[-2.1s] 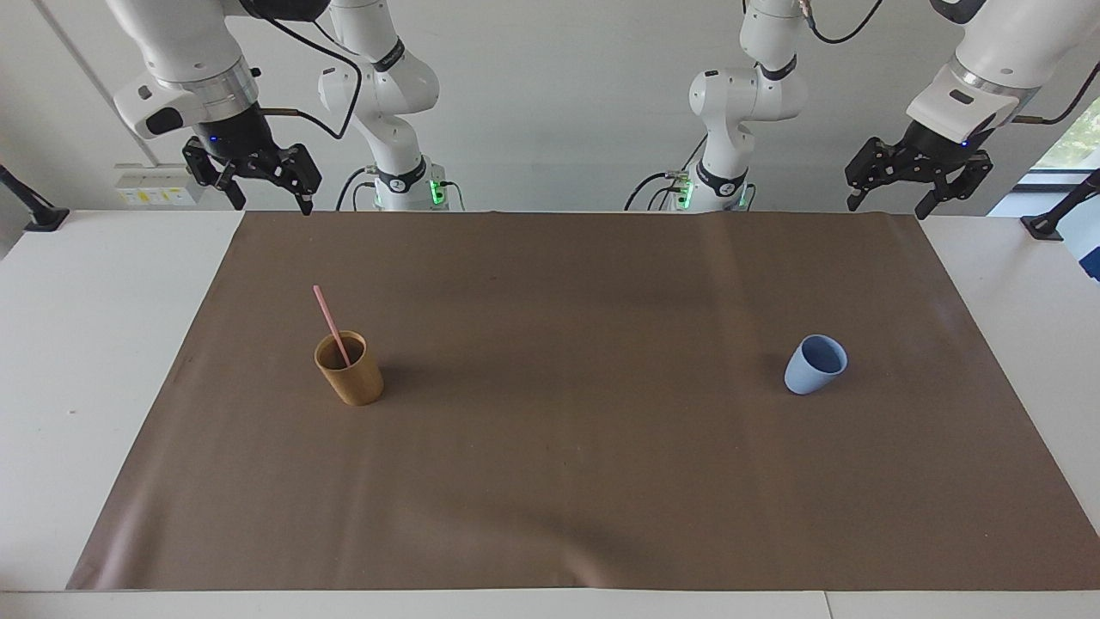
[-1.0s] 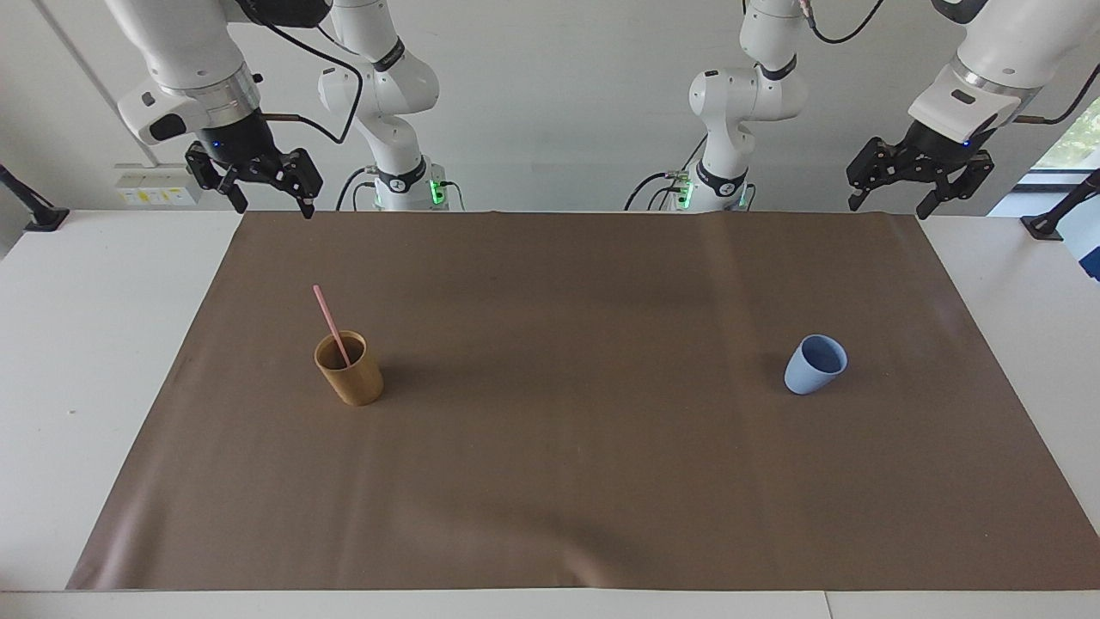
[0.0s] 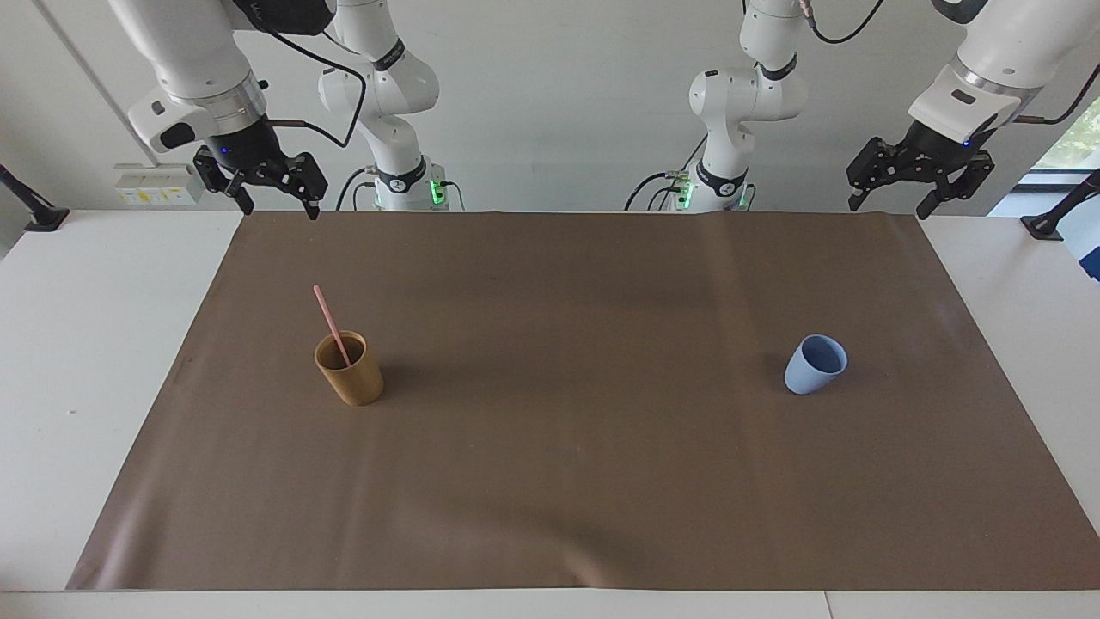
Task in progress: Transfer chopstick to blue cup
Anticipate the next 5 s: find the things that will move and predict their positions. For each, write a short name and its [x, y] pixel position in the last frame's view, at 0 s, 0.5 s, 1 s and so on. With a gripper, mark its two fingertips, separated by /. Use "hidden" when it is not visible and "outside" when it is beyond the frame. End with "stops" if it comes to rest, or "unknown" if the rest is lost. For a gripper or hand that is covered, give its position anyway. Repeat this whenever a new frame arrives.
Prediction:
blue cup: [815, 365] [815, 365] [815, 365] [815, 365] [815, 365] [815, 365] [815, 365] [814, 364] [811, 356] [739, 341] [641, 326]
robot's left gripper: [857, 206]/[922, 213] [857, 206]/[921, 213] [853, 236]/[916, 242] [838, 288]/[896, 292] [837, 333]/[890, 335] [821, 352]/[871, 354] [816, 357]/[861, 359] [828, 363]/[841, 363] [838, 358]/[841, 358] [767, 345]/[769, 345] [628, 313]/[631, 313]
robot's right gripper: [252, 210]/[313, 214] [249, 213]/[310, 218] [260, 237]/[321, 233] [278, 295]/[336, 280] [295, 325]/[347, 303] [299, 324]/[348, 301] [309, 323]/[347, 305] [312, 322]/[343, 307] [317, 320]/[338, 310] [319, 318]/[332, 312] [323, 316]/[328, 314]

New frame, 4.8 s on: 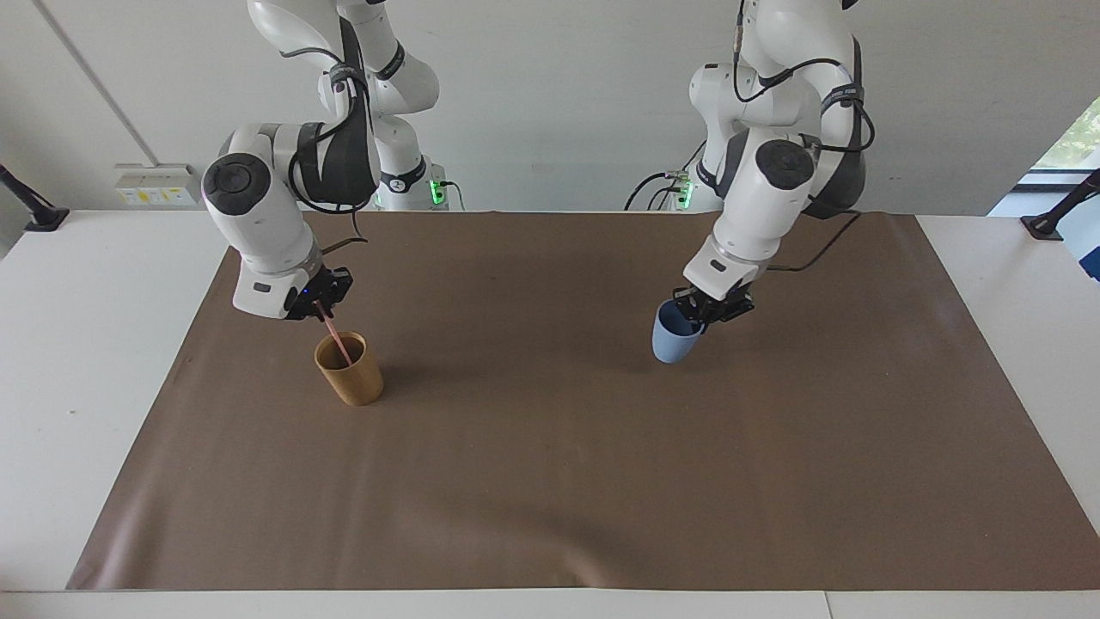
pink chopstick: [339, 340] [340, 340] [331, 314] [305, 277] [324, 253] [396, 246] [505, 239] [565, 246] [570, 263] [567, 277] [566, 284]
blue cup: [677, 332] [569, 313] stops
robot's left gripper: [668, 323]/[671, 323] [586, 313]/[589, 313] [572, 313]/[593, 313] [583, 301]/[632, 302] [730, 249]/[786, 255] [817, 216]/[879, 223] [840, 218]/[903, 225] [845, 215]/[908, 220] stops
robot's right gripper: [322, 317]/[328, 314] [321, 313]/[326, 311] [308, 278]/[313, 276] [269, 220]/[274, 219] [305, 214]/[311, 212] [397, 203]/[402, 201] [525, 189]/[530, 188] [561, 204]/[565, 203] [561, 222]/[565, 221] [556, 234]/[562, 233] [538, 236]/[580, 226]

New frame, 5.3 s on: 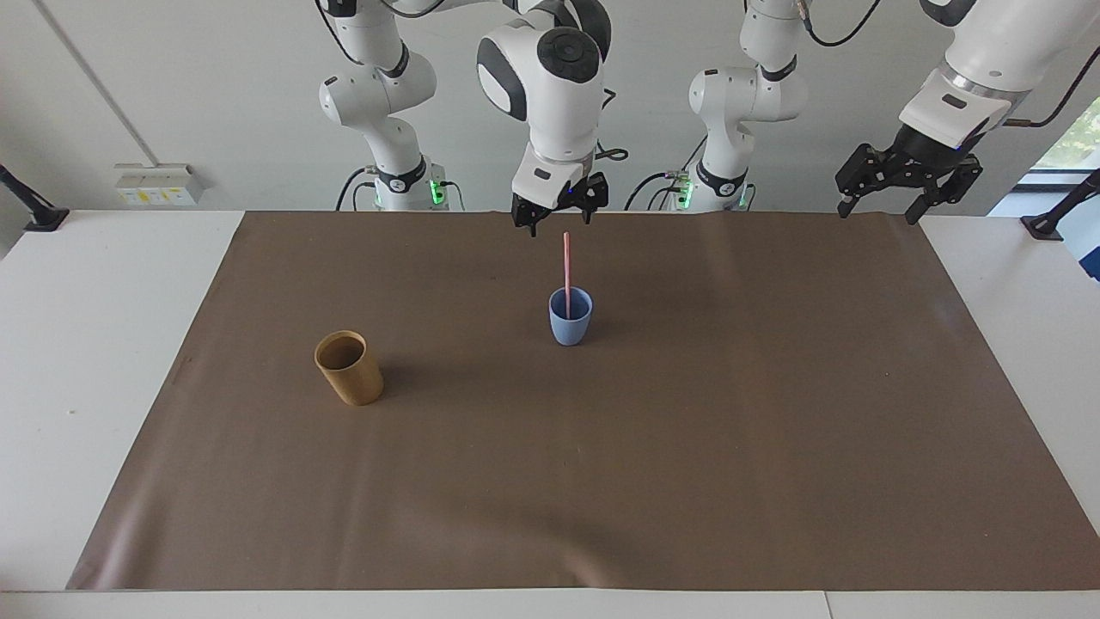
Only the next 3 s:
robot's right gripper: [535, 233]/[584, 221] [475, 227]/[532, 219] [403, 230]/[466, 230] [344, 203]/[411, 207] [262, 178]/[329, 184] [231, 191]/[291, 200] [237, 197]/[296, 206]

